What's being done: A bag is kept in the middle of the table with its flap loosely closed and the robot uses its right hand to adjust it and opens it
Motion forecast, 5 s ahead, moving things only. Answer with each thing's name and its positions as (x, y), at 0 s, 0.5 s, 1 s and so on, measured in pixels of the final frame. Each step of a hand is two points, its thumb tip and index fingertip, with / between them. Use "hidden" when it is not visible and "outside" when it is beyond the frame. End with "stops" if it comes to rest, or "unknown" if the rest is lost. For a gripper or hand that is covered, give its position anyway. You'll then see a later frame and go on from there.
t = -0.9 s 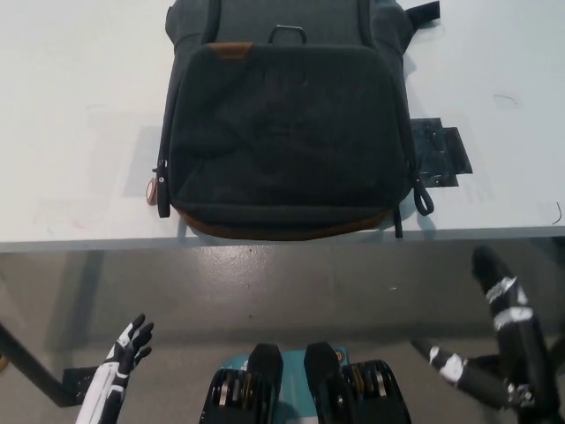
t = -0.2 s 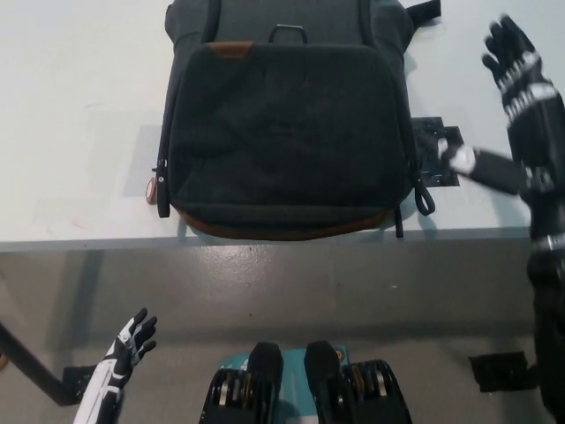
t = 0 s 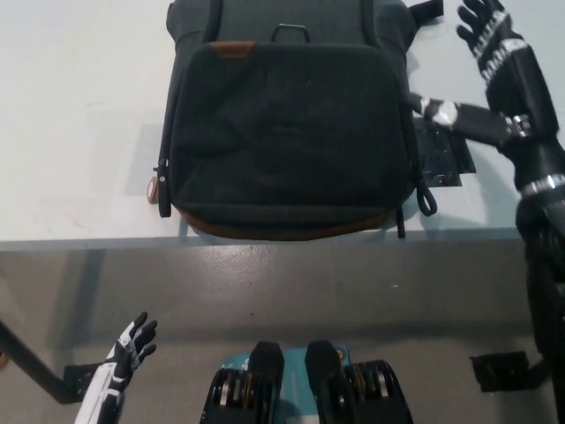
dark grey backpack: (291, 112) (290, 111) (287, 111) (289, 112) (289, 113) (288, 113) (292, 113) (294, 113) (299, 134) (299, 180) (301, 205)
left robot hand: (154, 332)/(146, 313) (155, 337)/(147, 318) (156, 341)/(148, 322) (156, 343)/(149, 323) (155, 345)/(149, 325) (155, 346)/(149, 326) (155, 345)/(149, 325) (155, 344)/(149, 323) (155, 332)/(149, 312) (155, 321)/(150, 300) (155, 313)/(149, 293)
right robot hand: (405, 98)/(476, 0) (364, 105)/(408, 7) (353, 109)/(395, 19) (332, 111)/(366, 10) (318, 109)/(343, 11) (332, 81)/(334, 24) (354, 71)/(341, 35) (366, 143)/(347, 109) (377, 242)/(363, 198) (378, 357)/(368, 272) (380, 414)/(368, 308)

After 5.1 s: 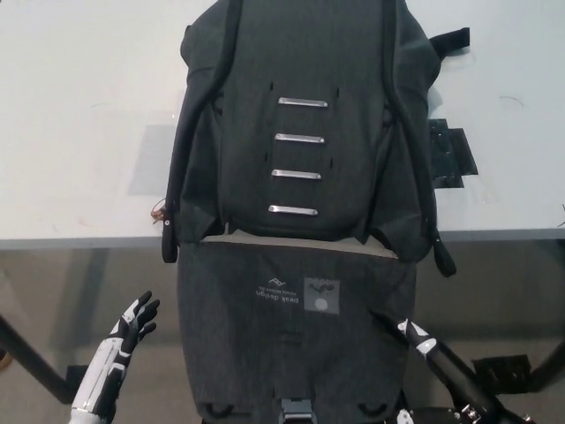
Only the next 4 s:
dark grey backpack: (302, 206) (320, 210) stops
left robot hand: (155, 312)/(149, 292) (155, 306)/(149, 285) (154, 306)/(148, 285) (154, 308)/(148, 287) (150, 312)/(144, 291) (146, 311)/(139, 290) (145, 319)/(139, 298) stops
right robot hand: (381, 416)/(369, 311) (424, 405)/(434, 288) (455, 360)/(527, 284) (439, 371)/(495, 287) (431, 384)/(477, 290) (430, 392)/(472, 293) (424, 402)/(459, 301) (421, 402)/(452, 300) (420, 400)/(449, 298)

